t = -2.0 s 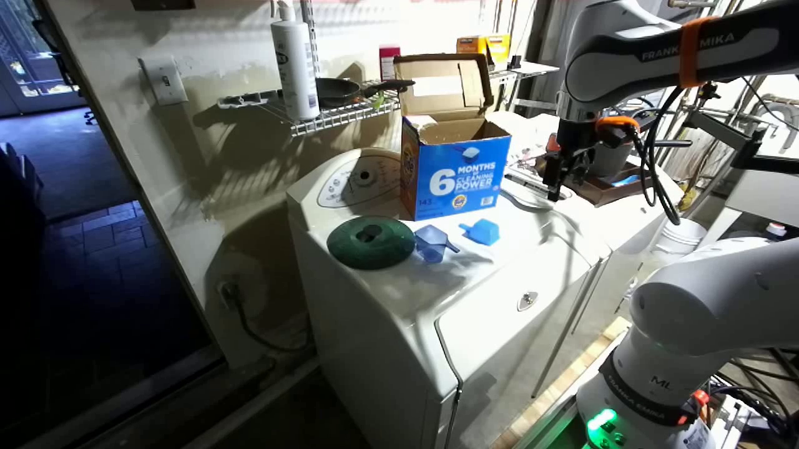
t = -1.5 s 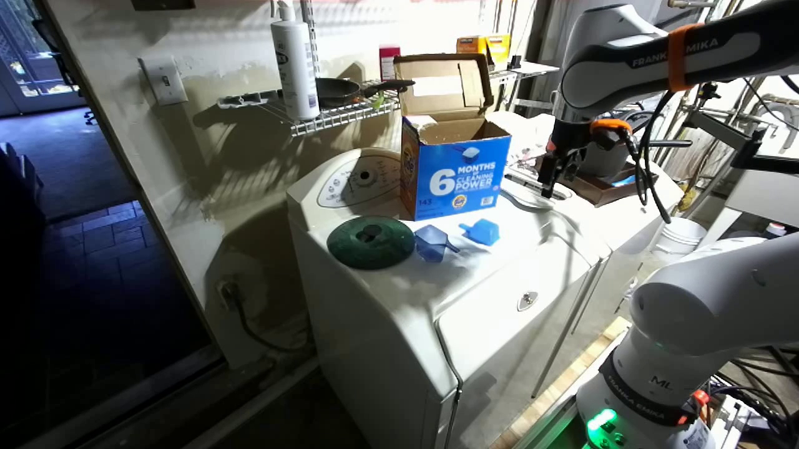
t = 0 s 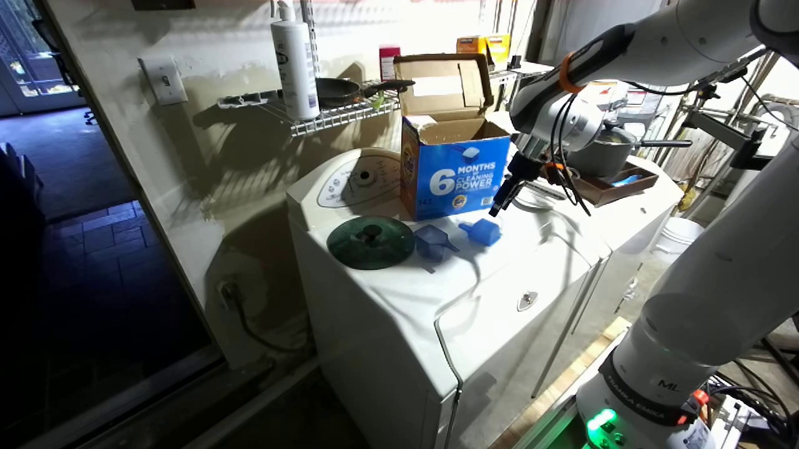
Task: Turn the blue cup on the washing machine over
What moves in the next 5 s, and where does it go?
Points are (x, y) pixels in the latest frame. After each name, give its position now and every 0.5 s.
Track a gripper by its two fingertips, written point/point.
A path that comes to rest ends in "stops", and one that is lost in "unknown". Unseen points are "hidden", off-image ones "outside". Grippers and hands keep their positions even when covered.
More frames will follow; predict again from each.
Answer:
blue plastic scoop cup: (482, 232) (482, 232) (482, 232) (482, 232) (480, 233) (473, 230) (465, 226) (460, 226) (458, 225) (460, 222) (461, 219)
gripper: (503, 209)/(493, 216) (502, 221)/(491, 227) (496, 226)/(484, 231) (497, 232)/(484, 235) (496, 234)/(487, 235) (488, 234)/(481, 232) (477, 234)/(473, 228) (472, 236)/(469, 225) (472, 233)/(469, 220) (475, 229)/(470, 214) (474, 226)/(469, 210)

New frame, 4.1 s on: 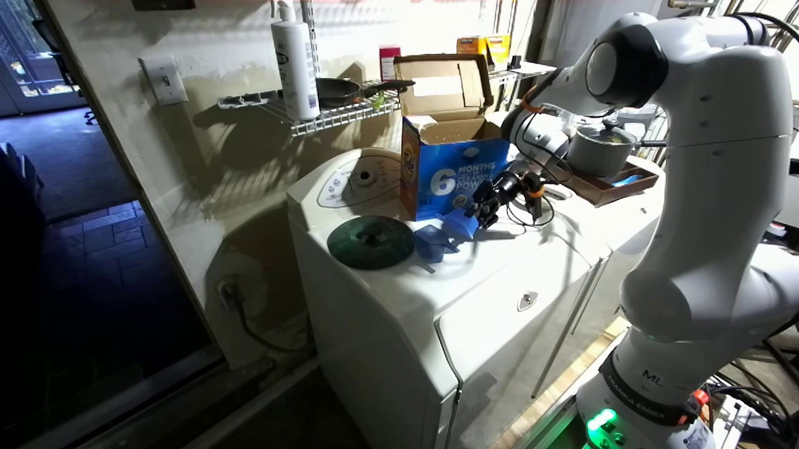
blue plastic scoop cup: (458, 224) (460, 222) (462, 219) (463, 216) (464, 216) (463, 218) (462, 219) (454, 229) (447, 238) stops
gripper: (472, 233)/(469, 219) (475, 229)/(470, 214) (474, 226)/(468, 210) (475, 225)/(469, 208) (475, 225)/(468, 209) (474, 227)/(466, 211) (474, 227)/(465, 212) (476, 229)/(465, 209) (477, 230)/(465, 209) (485, 249)/(468, 229) (484, 252)/(466, 239)

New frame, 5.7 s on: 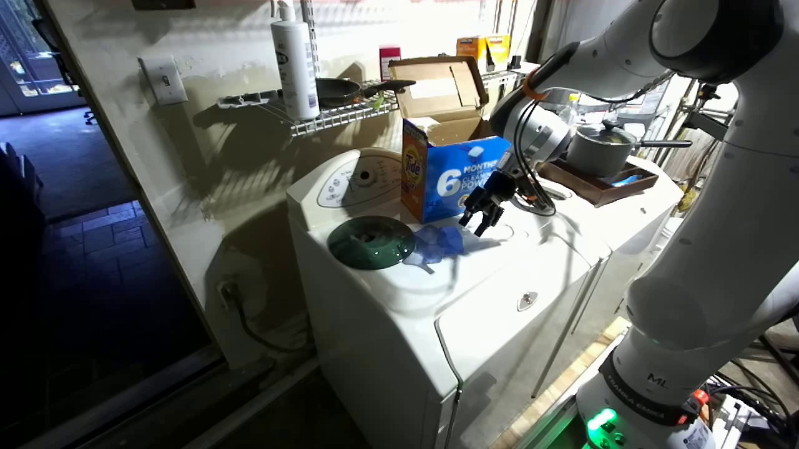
gripper: (477, 237)/(463, 227) (473, 233)/(460, 222) (471, 234)/(457, 224) (468, 237)/(452, 227) (463, 237)/(446, 226) (457, 239)/(441, 229) (450, 236)/(442, 230) (446, 231)/(446, 231) (450, 235)/(448, 234) (457, 237)/(444, 231) (463, 236)/(441, 231)

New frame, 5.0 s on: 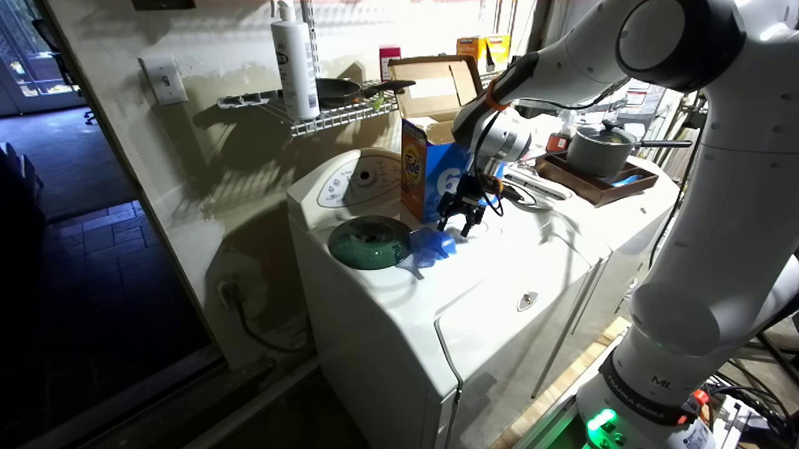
gripper: (463, 236)/(441, 231) (467, 232)/(444, 233) (475, 232)/(452, 234) (483, 233)/(460, 236) (488, 229)/(465, 231) (486, 217)/(462, 214) (484, 220)/(460, 216) (485, 224)/(460, 213) (485, 229)/(458, 216) (482, 235)/(454, 222) (478, 245)/(450, 232)

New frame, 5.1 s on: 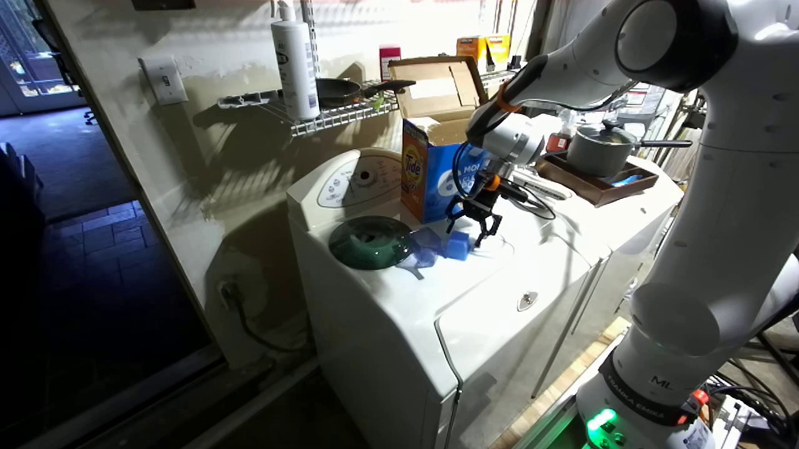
blue plastic scoop cup: (456, 246) (456, 244) (454, 241) (449, 239) (447, 237) (447, 235) (446, 233) (445, 230) (442, 231) (439, 235) (437, 238)
gripper: (476, 246)/(450, 234) (466, 242)/(450, 236) (462, 239)/(448, 234) (455, 236)/(444, 230) (451, 238)/(442, 231) (449, 238)/(442, 229) (450, 237)/(445, 228) (451, 233)/(447, 223) (448, 232)/(444, 218) (449, 233)/(442, 214) (445, 234)/(431, 220)

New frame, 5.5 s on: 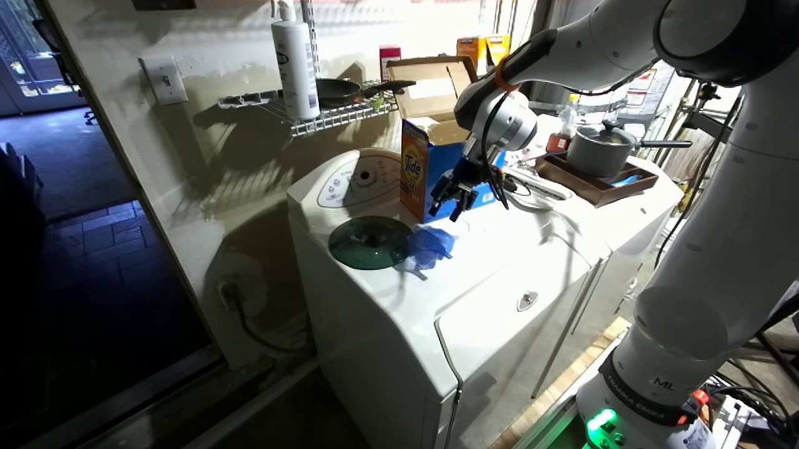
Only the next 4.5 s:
gripper: (452, 221)/(433, 216) (463, 220)/(442, 221) (461, 219)/(438, 224) (464, 217)/(438, 224) (470, 215)/(442, 224) (469, 218)/(442, 229) stops

